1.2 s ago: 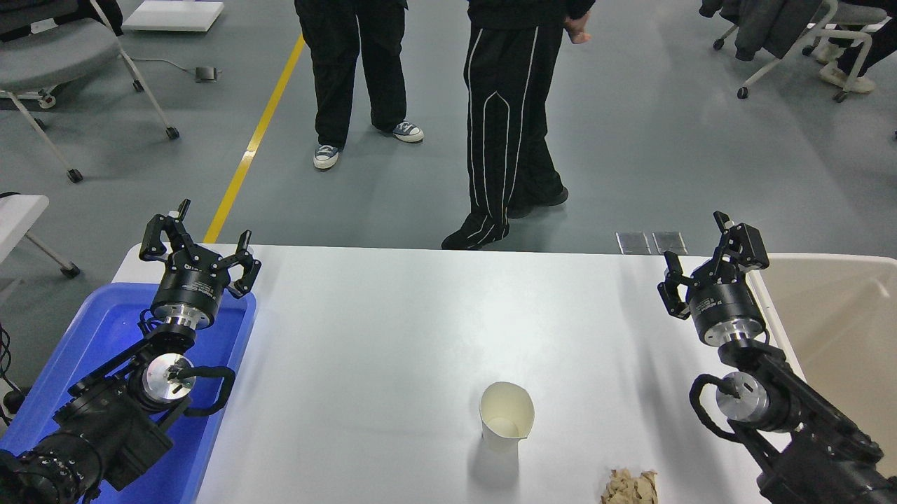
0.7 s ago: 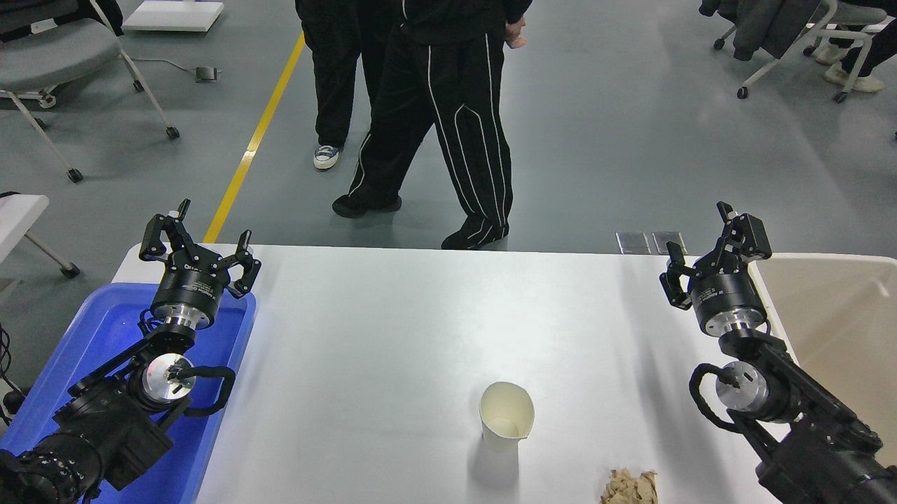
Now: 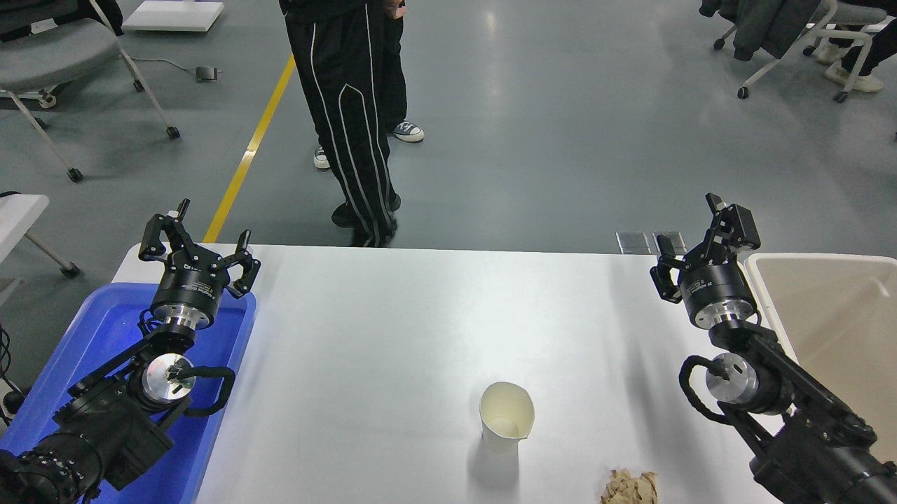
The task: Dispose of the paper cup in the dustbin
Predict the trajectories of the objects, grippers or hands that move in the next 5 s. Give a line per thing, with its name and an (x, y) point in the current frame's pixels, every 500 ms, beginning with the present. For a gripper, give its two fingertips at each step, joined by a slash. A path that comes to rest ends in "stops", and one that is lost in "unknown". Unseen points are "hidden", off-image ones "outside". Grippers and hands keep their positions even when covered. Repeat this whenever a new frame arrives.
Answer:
white paper cup: (506, 416) (506, 416) (506, 416) (506, 416) (506, 416) (506, 416) (506, 416) (510, 404) (513, 362) (519, 307) (544, 273)
robot's right gripper: (712, 191)/(667, 229) (649, 178)/(637, 226) (549, 220)/(580, 240) (490, 335)/(528, 312) (489, 411)/(521, 372) (492, 419)/(519, 376) (508, 400)/(508, 400) (509, 400)/(509, 400) (512, 349)/(512, 349) (514, 285)/(514, 285) (536, 261)/(536, 261)

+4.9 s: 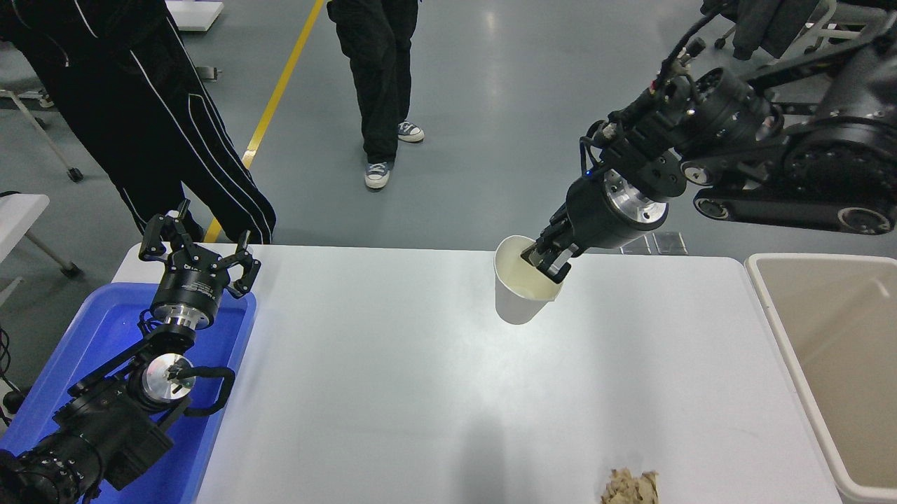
white paper cup: (526, 280) (620, 244) (790, 256) (867, 307) (896, 342) (896, 356) (890, 357) hidden hidden hidden hidden
robot's right gripper: (524, 265)/(524, 265) (632, 231)/(632, 231) (810, 251)/(810, 251) outside outside outside outside outside outside (875, 288)/(863, 341) (791, 217)/(753, 263)

